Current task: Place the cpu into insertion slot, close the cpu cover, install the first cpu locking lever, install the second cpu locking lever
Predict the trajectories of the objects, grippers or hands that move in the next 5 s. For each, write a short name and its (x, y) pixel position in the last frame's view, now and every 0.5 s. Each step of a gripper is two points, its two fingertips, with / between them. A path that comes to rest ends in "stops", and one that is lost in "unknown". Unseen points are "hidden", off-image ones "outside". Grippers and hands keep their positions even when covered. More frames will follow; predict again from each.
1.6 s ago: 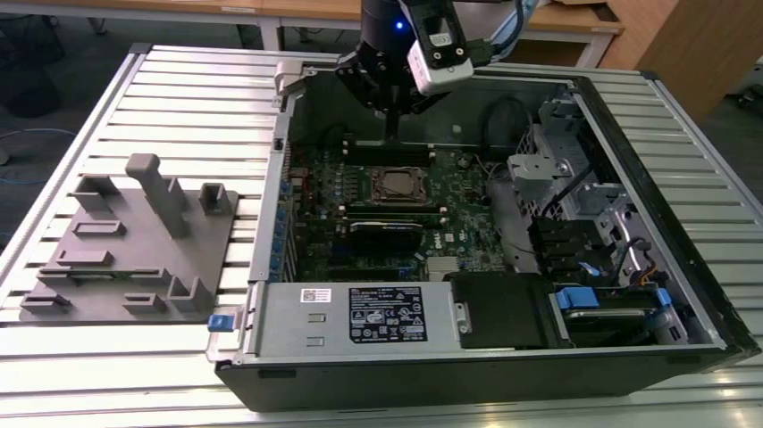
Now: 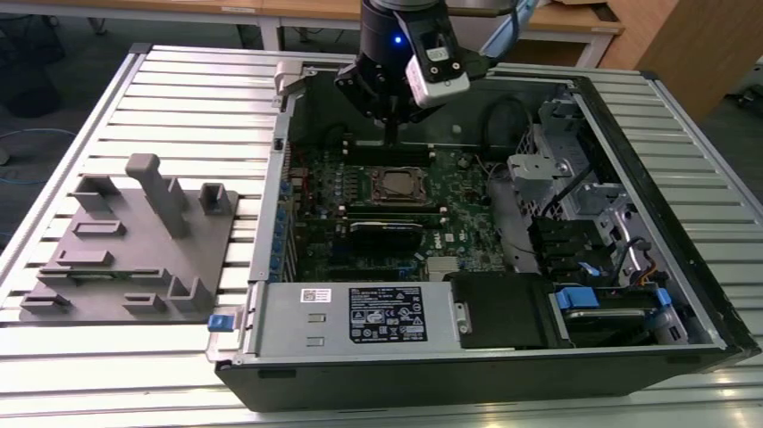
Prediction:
gripper: (391, 154)/(391, 154) (391, 156)/(391, 156) (391, 158)/(390, 158) (390, 162)/(390, 162) (390, 164)/(390, 164) (390, 166)/(390, 166) (390, 170)/(389, 170) (390, 170)/(389, 170) (389, 174)/(389, 174) stops

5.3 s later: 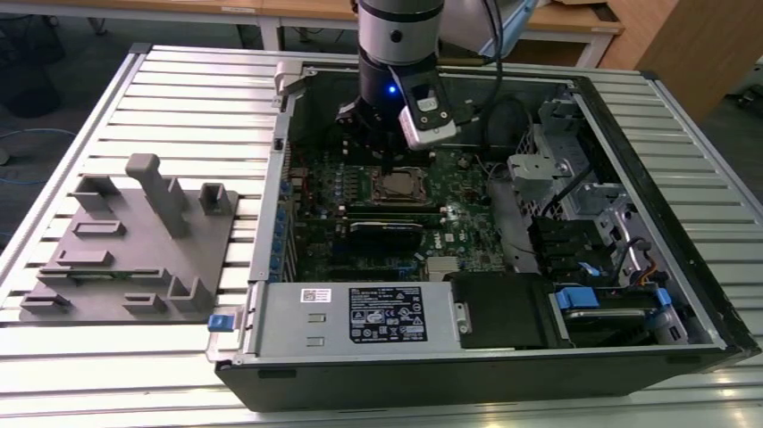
gripper: (389, 180)/(389, 180) (389, 182)/(389, 182) (389, 184)/(388, 184) (389, 188)/(388, 188) (389, 189)/(388, 189) (389, 191)/(388, 191) stops

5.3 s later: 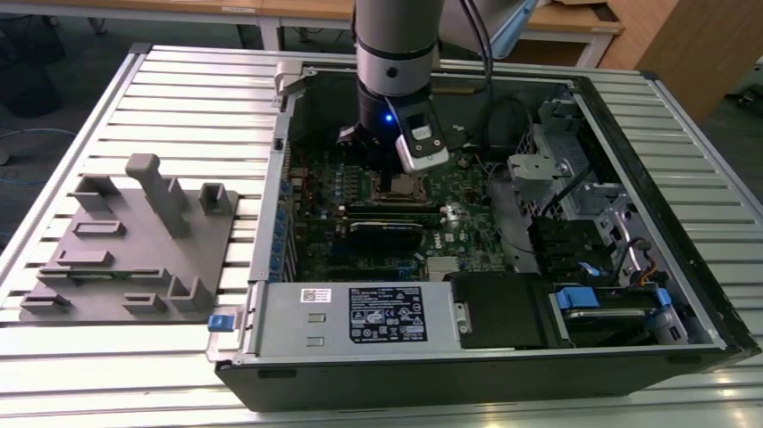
gripper: (388, 196)/(388, 196) (387, 198)/(387, 198) (385, 199)/(384, 199) (384, 201)/(384, 201) (384, 202)/(384, 202) (383, 205)/(383, 205) (383, 207)/(383, 207) (383, 209)/(382, 209) stops

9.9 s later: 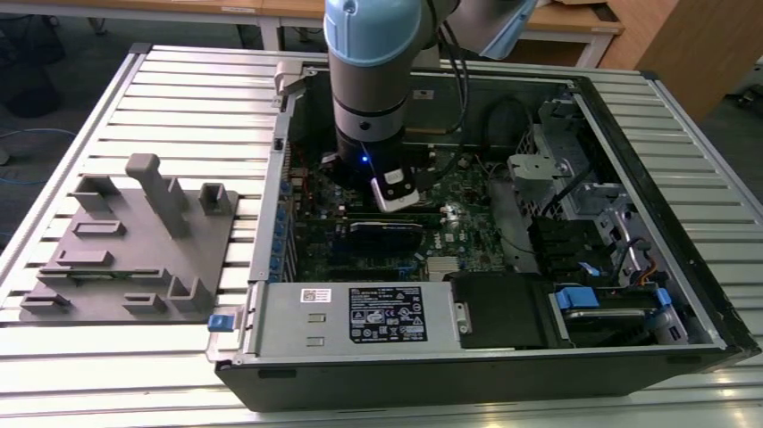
gripper: (371, 210)/(371, 210) (370, 211)/(369, 211) (368, 212)/(367, 212) (367, 212)/(367, 212) (367, 212)/(367, 212) (368, 209)/(367, 209) (368, 202)/(368, 201) (368, 196)/(368, 196) (368, 196)/(368, 196) (374, 196)/(374, 196) (383, 196)/(383, 196)

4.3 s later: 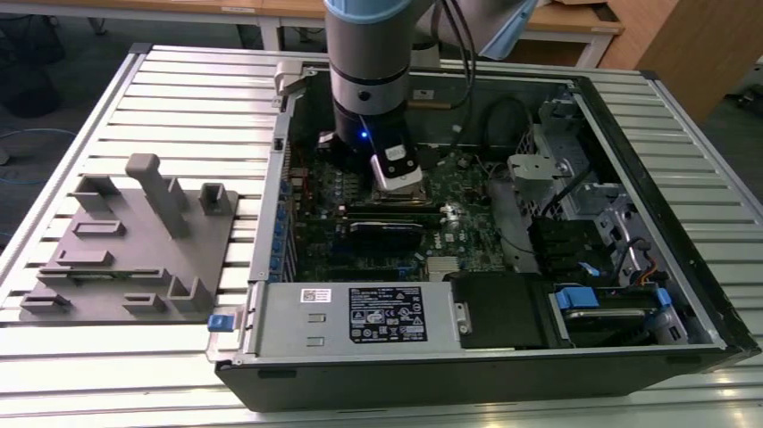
gripper: (371, 196)/(370, 196) (379, 196)/(379, 196) (387, 195)/(387, 195) (387, 191)/(386, 191) (387, 188)/(387, 188) (391, 186)/(391, 186) (398, 185)/(398, 185) stops

